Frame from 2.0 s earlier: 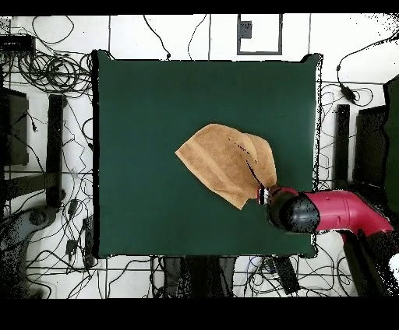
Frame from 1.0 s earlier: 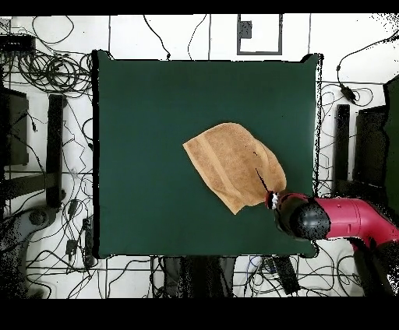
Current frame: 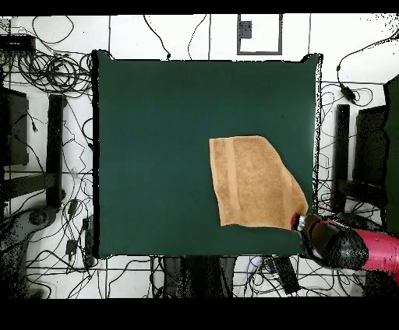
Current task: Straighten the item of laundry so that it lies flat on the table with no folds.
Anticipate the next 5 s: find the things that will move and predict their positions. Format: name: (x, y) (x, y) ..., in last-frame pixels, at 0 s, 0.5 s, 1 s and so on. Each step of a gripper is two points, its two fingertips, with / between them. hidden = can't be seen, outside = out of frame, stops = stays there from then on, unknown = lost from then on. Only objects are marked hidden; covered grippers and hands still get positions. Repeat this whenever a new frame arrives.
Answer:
tan towel: (254, 186) (269, 195) (272, 197) stops
gripper: (302, 217)/(302, 217) (320, 231)/(321, 231) (310, 228)/(322, 229) (302, 212)/(315, 210) (277, 180)/(289, 175) (231, 142)/(242, 138) (233, 142)/(244, 139) (233, 142)/(244, 138) (235, 143)/(247, 141) (263, 162)/(275, 163) (281, 163)/(294, 164)

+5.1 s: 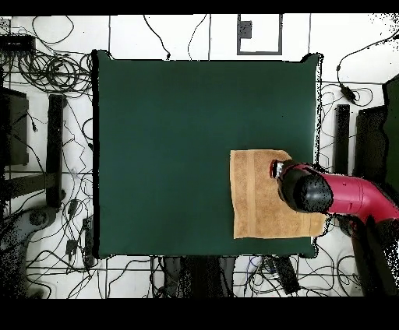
gripper: (281, 162)/(294, 164) (277, 158)/(290, 160) (282, 157)/(295, 158) (280, 159)/(293, 159) (278, 159)/(290, 158) (264, 157)/(276, 155) (245, 155)/(257, 153) (231, 163)/(242, 161) (228, 167)/(239, 165) (228, 166)/(239, 164) (234, 165)/(234, 165)

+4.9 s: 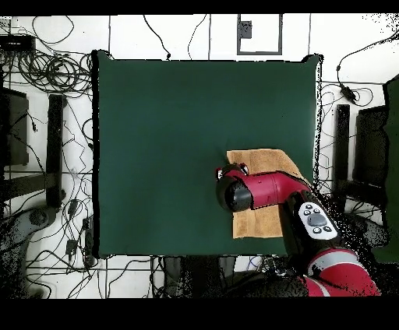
tan towel: (272, 197) (272, 197) (272, 197) (272, 197) (272, 197) (272, 197) (271, 197) (269, 195) (263, 193) (256, 190) (249, 187)
gripper: (234, 165)/(234, 165) (234, 165)/(234, 165) (234, 165)/(234, 165) (233, 165)/(234, 165) (233, 165)/(233, 165) (233, 165)/(233, 165) (232, 165)/(232, 166) (230, 166)/(230, 166) (222, 165)/(223, 165) (214, 164)/(214, 164) (206, 164)/(207, 164)

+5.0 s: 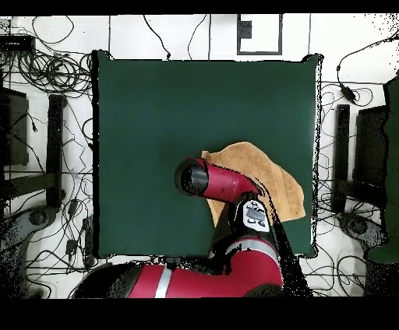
tan towel: (249, 187) (239, 187) (238, 187) (236, 187) (234, 187) (234, 188) (234, 188) (236, 187) (238, 186) (238, 185) (243, 186)
gripper: (206, 164)/(206, 164) (194, 169)/(194, 169) (192, 171)/(193, 171) (191, 173)/(191, 173) (189, 174)/(190, 174) (189, 177)/(189, 177) (193, 175)/(194, 176) (203, 173)/(203, 174) (211, 170)/(211, 170) (213, 166)/(214, 166) (227, 167)/(227, 167)

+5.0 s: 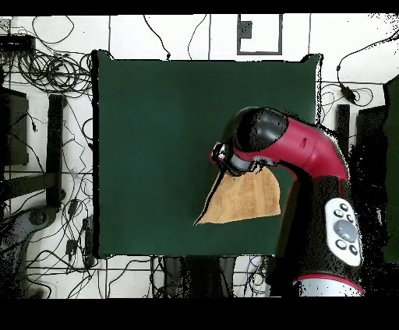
tan towel: (243, 186) (251, 185) (256, 182) (258, 180) (257, 179) (250, 174) (228, 161) (212, 156) (208, 155) (206, 153) (209, 152)
gripper: (227, 167)/(227, 167) (266, 172)/(266, 173) (292, 172)/(292, 172) (295, 174)/(296, 174) (290, 169)/(290, 169) (264, 158)/(265, 158) (219, 149)/(219, 150) (188, 143)/(188, 143) (185, 143)/(185, 143) (184, 142)/(184, 142) (197, 136)/(197, 137)

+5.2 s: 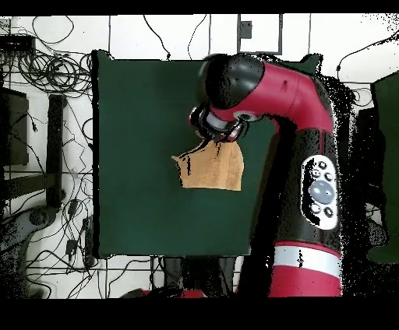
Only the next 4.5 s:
tan towel: (213, 152) (235, 153) (253, 156) (264, 158) (267, 158) (269, 159) (274, 166) (280, 180) (287, 198) (290, 208)
gripper: (210, 137)/(210, 137) (256, 145)/(256, 145) (291, 157)/(292, 157) (306, 163)/(306, 163) (306, 163)/(306, 164) (306, 171)/(307, 171) (303, 189)/(303, 189) (308, 204)/(309, 204) (320, 229)/(320, 229) (319, 247)/(319, 247)

